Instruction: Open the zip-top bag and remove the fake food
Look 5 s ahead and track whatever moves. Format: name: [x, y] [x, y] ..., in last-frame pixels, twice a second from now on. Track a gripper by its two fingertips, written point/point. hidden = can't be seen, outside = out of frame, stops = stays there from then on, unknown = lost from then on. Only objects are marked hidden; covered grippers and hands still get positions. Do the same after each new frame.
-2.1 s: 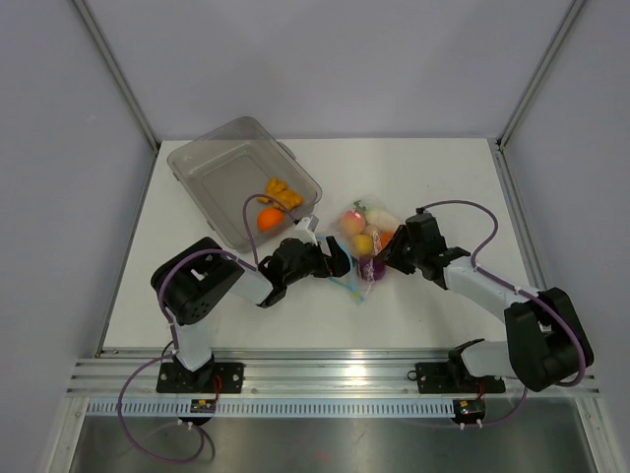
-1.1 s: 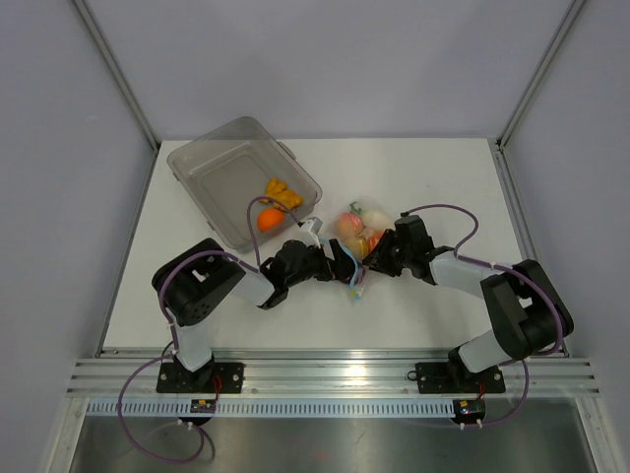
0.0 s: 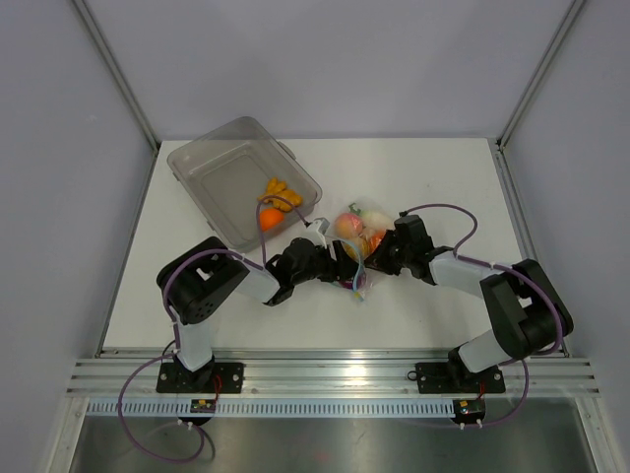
clear zip-top bag with blue seal: [362, 244] [361, 245] [356, 245] [352, 243] stops
purple fake onion: [350, 276] [345, 277] [333, 277] [324, 276] stops
yellow fake lemon: [356, 247] [354, 249] [349, 248] [342, 246] [341, 246] [340, 245] [339, 244] [337, 244] [337, 243] [339, 242] [344, 242]
pink fake peach: [348, 226] [347, 226] [342, 225] [334, 223] [333, 222] [332, 222] [329, 222] [326, 222] [326, 222] [331, 221] [339, 220]
white fake radish with green leaves: [373, 219] [372, 219] [368, 218] [362, 217] [361, 216] [360, 216] [357, 215] [354, 214] [353, 214] [358, 213] [366, 212]
orange fake pumpkin: [376, 241] [377, 243] [375, 243] [369, 241] [367, 241] [366, 240] [364, 238] [362, 237] [362, 236] [366, 237] [372, 237]
robot's left gripper: [346, 267]/[362, 268] [340, 268]/[355, 268] [328, 267]/[345, 266] [314, 265]/[334, 265] stops
robot's right gripper: [364, 263]/[366, 264] [369, 263]/[369, 263] [373, 263]/[373, 263] [375, 262]/[375, 262] [377, 242]/[400, 254] [390, 239]/[414, 257] [380, 236]/[401, 252] [380, 224]/[401, 240] [376, 222]/[397, 238] [386, 231]/[387, 232] [395, 234]/[395, 234]

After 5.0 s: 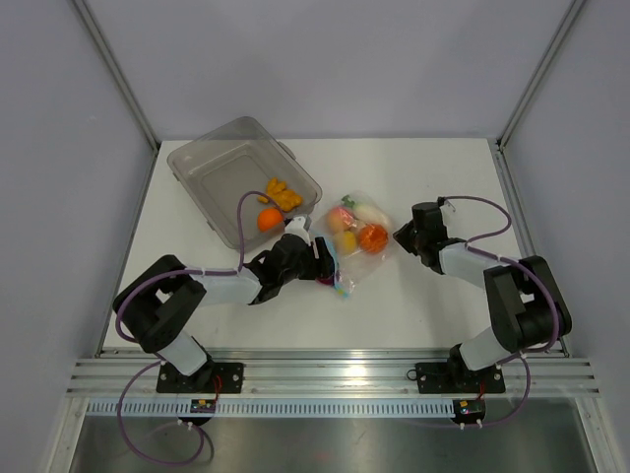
purple fake onion: [326, 273] [322, 272] [310, 264] [285, 235] [264, 201] [251, 206] [248, 223] [244, 227] [240, 229] stops
yellow fake lemon: [345, 242] [355, 240] stops
pink fake peach: [340, 220] [349, 217] [355, 215] stops
white fake radish with green leaves: [367, 212] [378, 212] stops
orange fake pumpkin: [372, 237] [382, 238] stops
robot's left gripper: [317, 263]/[336, 263] [316, 263]/[336, 263] [296, 258]/[318, 258] [268, 226]/[289, 221] [241, 197]/[262, 187] [235, 203]/[255, 192] [232, 218]/[255, 206] [230, 227]/[257, 212] [244, 225]/[269, 215] [273, 242]/[294, 238] [294, 250]/[312, 248]
robot's right gripper: [397, 234]/[397, 234] [406, 235]/[406, 235] [411, 238]/[411, 238] [411, 238]/[411, 238] [411, 239]/[411, 239] [409, 239]/[409, 239] stops

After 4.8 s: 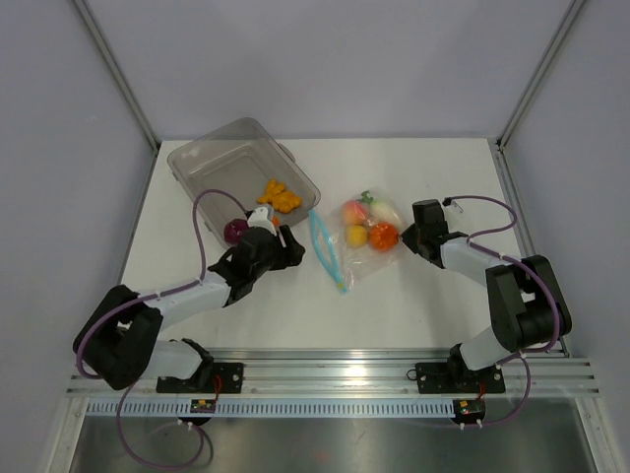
clear zip-top bag with blue seal: [358, 239] [358, 239] [358, 239] [358, 237] [357, 236] [358, 236] [358, 233] [358, 231] [359, 232] [363, 237] [372, 241]
yellow fake lemon: [356, 236] [356, 236] [356, 236] [354, 236] [352, 236] [352, 236] [351, 236] [349, 234] [349, 235] [344, 240] [339, 247]
pink fake peach: [354, 213] [354, 213] [354, 213] [352, 213] [351, 213] [350, 213] [351, 211] [354, 209] [354, 209] [357, 212] [371, 214]
white fake radish with green leaves: [382, 210] [382, 210] [382, 210] [380, 210] [378, 210] [377, 210] [377, 210] [378, 209] [379, 209] [384, 210] [398, 213]
orange fake pumpkin: [383, 236] [383, 236] [383, 236] [381, 236] [380, 236] [380, 236] [378, 236] [375, 236] [376, 236] [383, 237] [397, 240]
robot's left gripper: [284, 251]/[303, 248] [307, 245]/[325, 245] [321, 247]/[338, 246] [329, 243]/[349, 239] [333, 237]/[353, 234] [333, 241]/[353, 236] [335, 239]/[357, 234] [337, 236]/[359, 231] [341, 234]/[358, 230] [335, 240]/[352, 237] [330, 245]/[346, 242]
robot's right gripper: [406, 237]/[406, 237] [406, 237]/[406, 237] [406, 237]/[406, 237] [404, 236]/[404, 236] [402, 235]/[402, 235] [402, 235]/[402, 235] [399, 234]/[399, 234] [397, 232]/[397, 232] [397, 232]/[397, 232] [409, 235]/[409, 235] [425, 245]/[425, 245]

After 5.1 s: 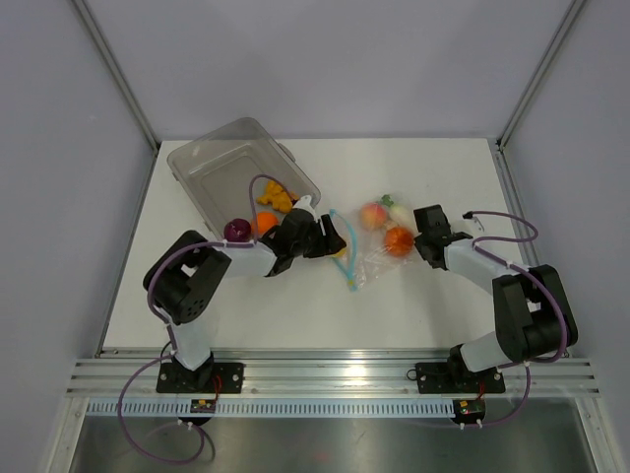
yellow fake lemon: [338, 248] [326, 255] [311, 223] [274, 194] [245, 179] [234, 185] [234, 199] [228, 207] [232, 203] hidden [231, 205]
robot's left gripper: [327, 246]/[344, 243] [315, 255]/[332, 253] [298, 223]/[316, 223] [260, 182]/[276, 174] [229, 184]/[241, 171] [220, 187]/[234, 175] [220, 201]/[238, 187] [218, 205]/[240, 185] [220, 202]/[237, 180] [263, 214]/[283, 199] [295, 239]/[312, 231]

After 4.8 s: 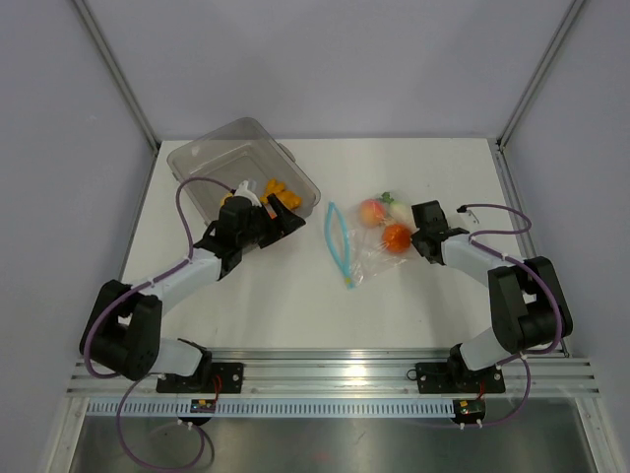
pink fake peach: [371, 212] [370, 211] [368, 210] [365, 209] [362, 210] [360, 212] [358, 216] stops
white fake radish with green leaves: [399, 211] [398, 210] [396, 209] [394, 209] [391, 210] [389, 211] stops
robot's left gripper: [284, 231]/[303, 221] [311, 240]/[328, 234] [320, 241]/[335, 237] [328, 238]/[340, 236] [340, 243]/[355, 241] [337, 245]/[354, 242] [348, 245]/[362, 242] [350, 245]/[361, 242] [334, 246]/[346, 241] [326, 245]/[342, 239] [343, 234]/[357, 231]

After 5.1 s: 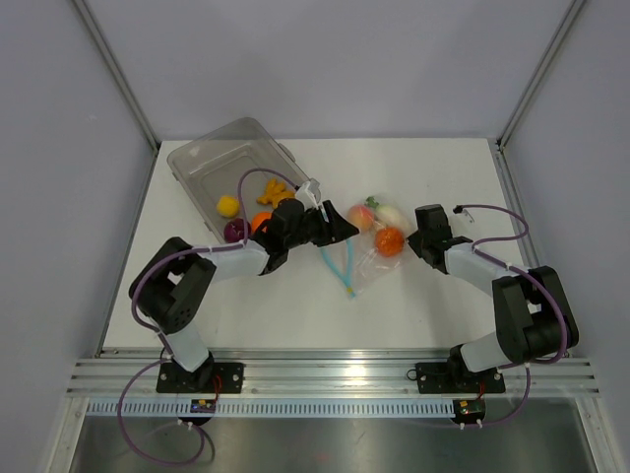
robot's left gripper: [346, 232]/[357, 229] [353, 237]/[354, 237] [344, 228]/[344, 228] [341, 223]/[342, 222] [324, 231]/[332, 227] [316, 243]/[321, 240] [326, 251]/[330, 248] [335, 252]/[340, 250] [344, 251]/[353, 247] [348, 252]/[358, 248] [352, 246]/[363, 242]

